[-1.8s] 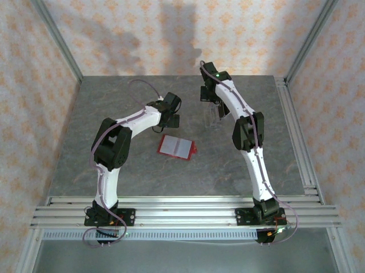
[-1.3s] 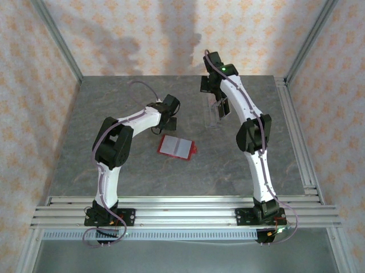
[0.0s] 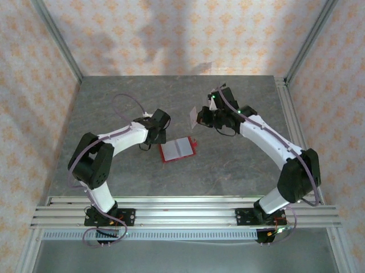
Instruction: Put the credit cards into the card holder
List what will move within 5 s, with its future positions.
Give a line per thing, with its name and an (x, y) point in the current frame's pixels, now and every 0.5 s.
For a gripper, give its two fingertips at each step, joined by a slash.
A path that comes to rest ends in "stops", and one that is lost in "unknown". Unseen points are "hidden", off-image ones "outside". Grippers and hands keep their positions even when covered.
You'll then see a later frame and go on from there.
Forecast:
pale pink credit card: (193, 117) (183, 135) (182, 146) (182, 147) (182, 147) (183, 146) (183, 146) (182, 146) (184, 143) (183, 146) (182, 147)
robot's left gripper: (138, 137)/(158, 137) (136, 139)/(156, 138) (137, 141)/(157, 139) (140, 149)/(160, 149) (144, 150)/(164, 149) (154, 145)/(173, 145) stops
robot's right gripper: (198, 119)/(198, 119) (189, 136)/(189, 136) (188, 150)/(188, 150) (186, 149)/(189, 150) (187, 148)/(191, 149) (188, 146)/(193, 148) (187, 145)/(192, 147) (185, 144)/(189, 146) (189, 138)/(193, 140) (183, 139)/(187, 141) (183, 142)/(185, 143)

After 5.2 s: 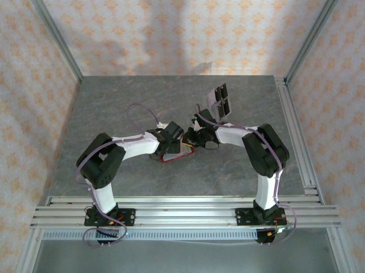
robot's left gripper: (155, 146)/(174, 146) (154, 146)/(174, 146) (154, 146)/(173, 146) (153, 145)/(172, 145) (144, 143)/(164, 143) (148, 149)/(167, 149) (148, 149)/(167, 149) (147, 149)/(167, 149) (147, 149)/(167, 149) (143, 147)/(163, 147) (140, 151)/(160, 151)
robot's right gripper: (183, 142)/(184, 143) (183, 143)/(184, 144) (182, 143)/(183, 144) (182, 144)/(182, 144) (189, 149)/(189, 149) (189, 146)/(189, 146) (189, 144)/(189, 144) (191, 145)/(191, 145) (190, 143)/(190, 143) (190, 147)/(190, 147) (191, 146)/(191, 146)

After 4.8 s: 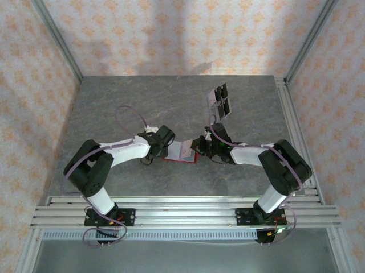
pale pink credit card: (187, 148) (189, 148) (189, 148) (189, 148) (188, 148) (186, 149) (185, 150) (184, 151) (182, 152) (181, 152) (179, 153)
robot's left gripper: (140, 149)/(160, 149) (141, 154)/(161, 154) (145, 148)/(165, 148) (150, 147)/(170, 148) (148, 151)/(168, 152) stops
robot's right gripper: (191, 146)/(191, 146) (193, 146)/(193, 146) (193, 146)/(193, 146) (192, 145)/(192, 145) (192, 145)/(192, 145) (190, 146)/(190, 146) (190, 147)/(190, 147) (189, 147)/(189, 147) (188, 149)/(188, 149) (186, 150)/(186, 150) (183, 151)/(184, 151)

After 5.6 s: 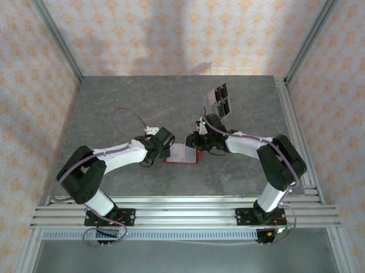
robot's right gripper: (186, 144)/(188, 145) (187, 151)/(187, 151) (187, 154)/(187, 154) (183, 154)/(183, 154) (181, 153)/(181, 153) (189, 150)/(189, 150) (185, 147)/(185, 147) (184, 151)/(184, 151) (180, 151)/(180, 151) (179, 150)/(181, 150) (184, 149)/(186, 149)

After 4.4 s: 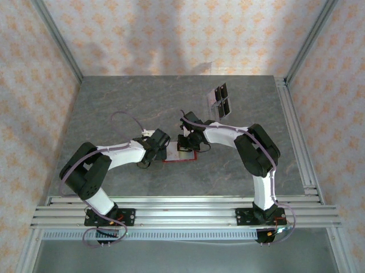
robot's left gripper: (140, 153)/(160, 152) (139, 153)/(159, 152) (142, 148)/(162, 147) (146, 147)/(166, 147) (153, 144)/(171, 140) (158, 145)/(176, 141) (160, 146)/(177, 143) (165, 146)/(183, 143) (172, 144)/(189, 140) (163, 140)/(181, 136) (165, 142)/(182, 139)
robot's right gripper: (179, 150)/(179, 150) (181, 146)/(184, 146) (186, 150)/(189, 151) (188, 145)/(193, 146) (195, 145)/(204, 146) (197, 150)/(206, 151) (199, 153)/(205, 153) stops

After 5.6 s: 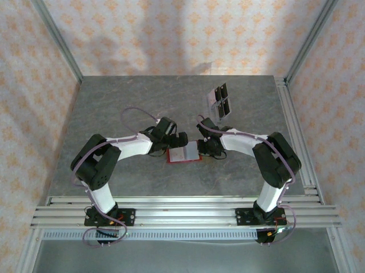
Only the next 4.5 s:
red card holder: (184, 151) (187, 151) (191, 151) (191, 151) (190, 151) (190, 150) (194, 149) (196, 148) stops
robot's left gripper: (167, 143)/(184, 140) (174, 138)/(191, 134) (188, 140)/(204, 136) (200, 133)/(216, 129) (185, 128)/(202, 124) (130, 135)/(147, 125) (133, 136)/(151, 127) (149, 133)/(168, 126) (178, 129)/(196, 124) (189, 130)/(205, 124)
robot's right gripper: (202, 153)/(204, 153) (202, 153)/(204, 153) (201, 152)/(206, 153) (210, 148)/(215, 149) (193, 143)/(196, 144) (158, 145)/(162, 145) (176, 145)/(179, 145) (199, 148)/(202, 148) (204, 151)/(206, 151) (200, 150)/(202, 151)

